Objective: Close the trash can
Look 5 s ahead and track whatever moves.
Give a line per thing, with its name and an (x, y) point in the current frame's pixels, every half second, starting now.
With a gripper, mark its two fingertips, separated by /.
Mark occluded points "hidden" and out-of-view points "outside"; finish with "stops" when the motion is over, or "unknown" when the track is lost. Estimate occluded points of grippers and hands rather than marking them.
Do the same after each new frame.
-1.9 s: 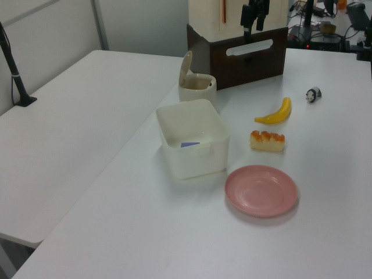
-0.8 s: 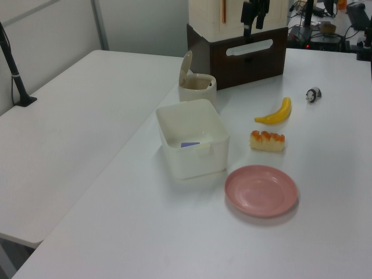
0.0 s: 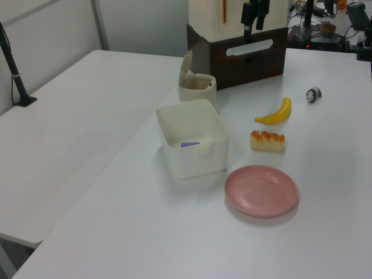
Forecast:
gripper: (258, 31)/(247, 38) (258, 31)/(247, 38) (257, 34)/(248, 39) (252, 39)/(252, 39) (227, 39)/(226, 39) (207, 39)/(207, 39) (193, 41)/(193, 41) (185, 40)/(185, 40) (186, 46)/(186, 46) (184, 58)/(184, 58) (188, 59)/(188, 59)

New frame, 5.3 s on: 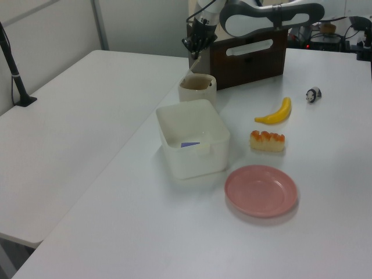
gripper: (194, 57)/(194, 57) (199, 63)/(199, 63) (201, 67)/(200, 67) (204, 74)/(203, 74) (206, 79)/(206, 79) (208, 81)/(207, 81) (209, 82)/(208, 82) (208, 59)/(208, 59) (234, 42)/(234, 42) (254, 43)/(254, 43) (260, 37)/(258, 39)

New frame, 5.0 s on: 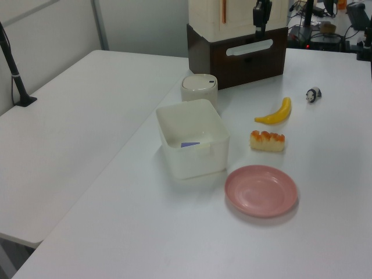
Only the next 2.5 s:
gripper: (260, 37)/(258, 39) (263, 29)/(256, 35) (264, 26)/(256, 32) (264, 25)/(256, 31) (263, 28)/(254, 34) (263, 28)/(254, 34)

